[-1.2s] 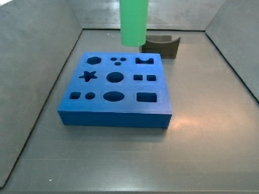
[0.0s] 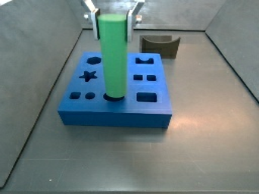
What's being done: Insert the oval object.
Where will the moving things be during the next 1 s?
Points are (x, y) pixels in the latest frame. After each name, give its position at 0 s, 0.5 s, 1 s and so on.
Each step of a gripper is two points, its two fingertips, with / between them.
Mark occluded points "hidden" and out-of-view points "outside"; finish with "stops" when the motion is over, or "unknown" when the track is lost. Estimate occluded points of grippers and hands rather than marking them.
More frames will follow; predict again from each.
green oval peg: (114, 55) (112, 62) (110, 67)
robot gripper: (98, 39)/(129, 41) (97, 49)/(127, 52) (95, 56)/(124, 60)

